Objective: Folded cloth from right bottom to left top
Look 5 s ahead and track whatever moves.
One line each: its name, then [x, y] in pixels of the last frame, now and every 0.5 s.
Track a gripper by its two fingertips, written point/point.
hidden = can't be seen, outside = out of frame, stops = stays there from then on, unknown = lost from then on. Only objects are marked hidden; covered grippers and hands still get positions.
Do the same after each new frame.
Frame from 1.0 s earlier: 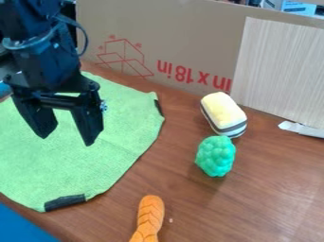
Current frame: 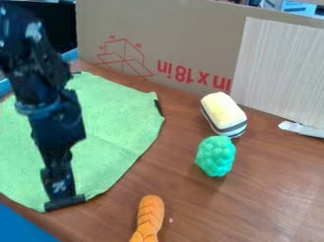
green cloth: [74, 136] [74, 136] [74, 136] [74, 135] [73, 127] [72, 116] [71, 104] [70, 95] [69, 94] stops
black robot gripper: [58, 173]/[62, 199] [63, 190]/[67, 216] [68, 195]/[72, 215] [70, 192]/[72, 199] [71, 155]/[73, 159] [69, 119]/[72, 123] [67, 83]/[71, 87] [65, 55]/[69, 57] [62, 52]/[66, 55] [59, 50]/[63, 52] [59, 52]/[63, 54]

